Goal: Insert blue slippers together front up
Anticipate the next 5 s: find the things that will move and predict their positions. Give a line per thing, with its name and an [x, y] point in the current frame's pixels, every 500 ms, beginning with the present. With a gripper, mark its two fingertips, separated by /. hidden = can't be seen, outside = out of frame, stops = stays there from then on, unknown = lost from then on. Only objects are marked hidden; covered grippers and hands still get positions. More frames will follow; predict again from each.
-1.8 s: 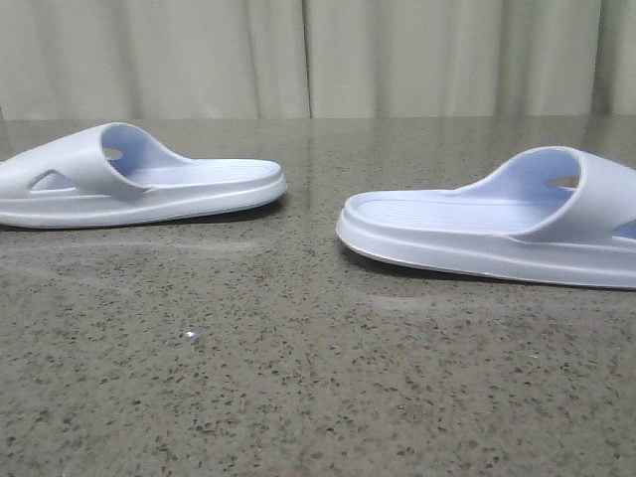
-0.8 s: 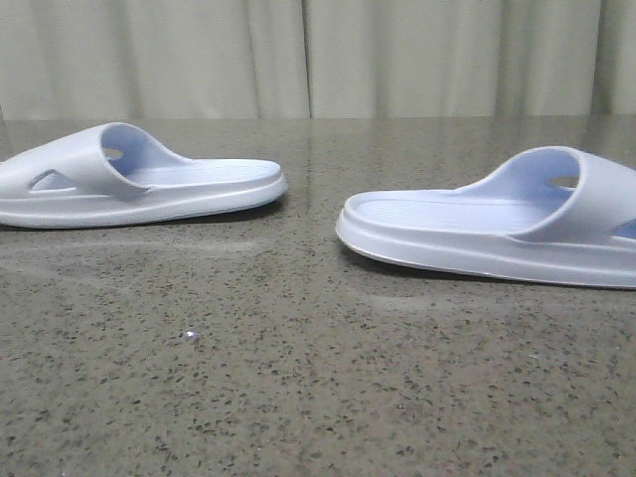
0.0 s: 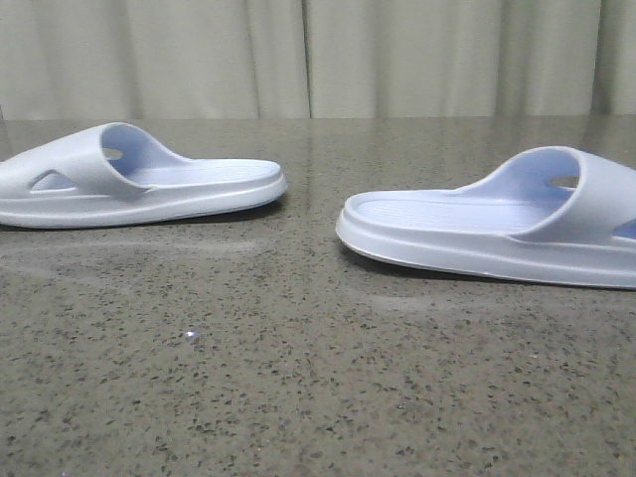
pale blue slipper: [523, 226] [523, 226] [523, 226] [523, 226] [521, 226] [515, 226] [505, 226] stops

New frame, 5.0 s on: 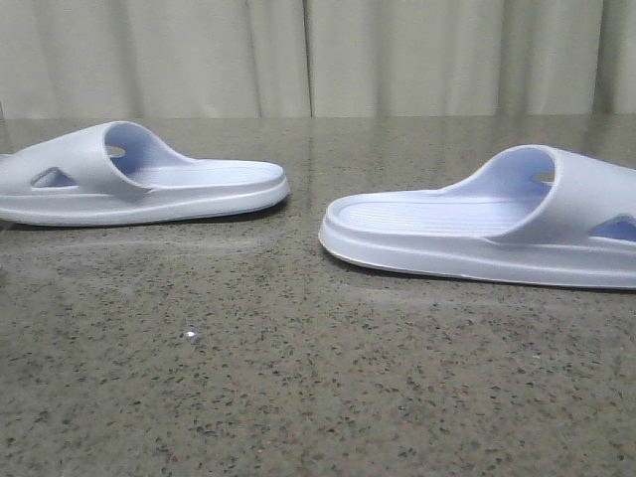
pale blue slipper: [130, 183] [111, 147] [113, 104] [124, 55] [137, 27] [137, 19] [128, 40] [119, 62] [111, 87] [147, 176] [151, 193]
pale blue slipper: [503, 225] [509, 178] [465, 87] [419, 7] [357, 0] [300, 6] [283, 35] [265, 64] [250, 93] [278, 157] [264, 145]
left gripper: outside outside outside outside outside outside outside outside outside [24, 119]/[12, 151] [25, 84]/[0, 184]
right gripper: outside outside outside outside outside [444, 19]/[452, 40] [441, 14]/[450, 41] [438, 8]/[449, 42] [498, 22]/[508, 58] [506, 42]/[516, 76] [512, 47]/[523, 79]

